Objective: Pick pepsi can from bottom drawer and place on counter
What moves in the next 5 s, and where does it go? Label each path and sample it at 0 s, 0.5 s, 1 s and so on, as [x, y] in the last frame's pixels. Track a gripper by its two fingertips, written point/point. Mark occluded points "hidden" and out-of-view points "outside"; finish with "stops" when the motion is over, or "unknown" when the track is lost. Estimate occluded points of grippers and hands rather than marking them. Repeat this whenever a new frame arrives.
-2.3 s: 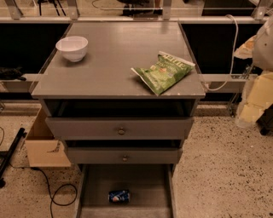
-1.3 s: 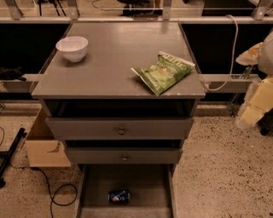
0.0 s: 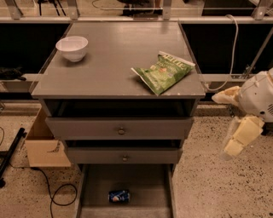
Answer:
robot gripper: [212, 98]/[224, 157] [199, 106]/[211, 160] [190, 115]/[200, 162] [194, 119]/[203, 166] [196, 135]/[202, 178] [194, 155]/[197, 194] [182, 166]/[186, 204] [175, 170]/[177, 207] [171, 174]/[172, 210] [170, 178]/[169, 213] [167, 179]/[166, 213]

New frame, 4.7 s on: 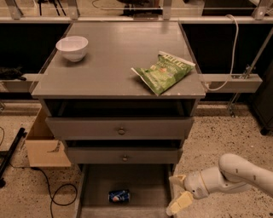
robot gripper: [169, 179]/[168, 213] [166, 179]/[164, 213] [162, 178]/[160, 213] [158, 176]/[157, 213] [155, 178]/[153, 213] [151, 179]/[148, 214] [143, 181]/[141, 213] [142, 182]/[137, 214] [145, 183]/[136, 214] [146, 181]/[135, 215] [148, 178]/[134, 212]

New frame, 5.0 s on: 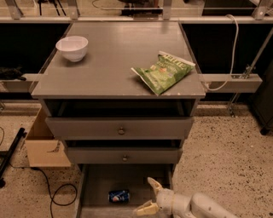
robot gripper: [148, 178]/[134, 212] [150, 177]/[135, 211] [151, 175]/[135, 210] [150, 173]/[135, 210] [150, 172]/[134, 209] [149, 170]/[133, 209] [148, 169]/[133, 208] [142, 170]/[126, 208] [136, 171]/[120, 208] [132, 172]/[115, 209] [129, 173]/[113, 209]

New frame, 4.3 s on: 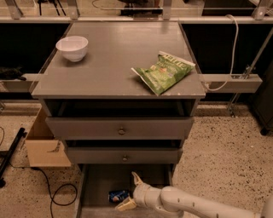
robot gripper: [132, 172]/[116, 209] [130, 173]/[114, 209] [128, 174]/[112, 209] [127, 173]/[112, 208] [129, 170]/[115, 204] [131, 167]/[119, 200] [131, 166]/[121, 199] [130, 166]/[123, 200] [129, 169]/[125, 204] [128, 169]/[123, 204] [126, 169]/[121, 205]

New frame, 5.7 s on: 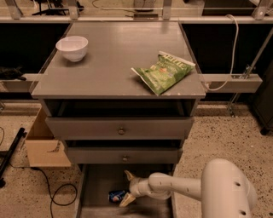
blue pepsi can: [119, 196] [119, 196] [119, 196] [118, 196] [117, 197] [117, 197] [116, 197] [119, 197] [125, 198] [131, 199] [134, 200]
robot gripper: [125, 171]/[120, 206] [124, 173]/[120, 208] [119, 181]/[116, 216] [118, 182]/[116, 214] [116, 188]/[113, 209] [115, 188]/[113, 207] [115, 188]/[113, 204] [117, 189]/[115, 204] [124, 189]/[121, 205] [131, 190]/[128, 206] [134, 191]/[130, 207]

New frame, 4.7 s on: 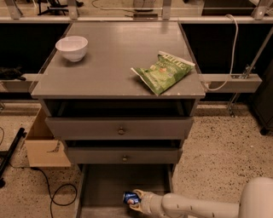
blue pepsi can: [134, 199] [134, 200] [145, 200] [159, 205] [166, 204] [169, 200] [171, 196] [175, 194] [175, 194] [179, 186] [190, 173]
robot gripper: [133, 191]/[130, 206] [134, 192]/[130, 207] [145, 192]/[141, 208] [161, 197]/[155, 213] [168, 195]/[161, 211] [171, 191]/[163, 206] [174, 187]/[165, 202] [179, 186]/[168, 201] [180, 186]/[169, 201] [183, 177]/[173, 193] [194, 164]/[183, 180]

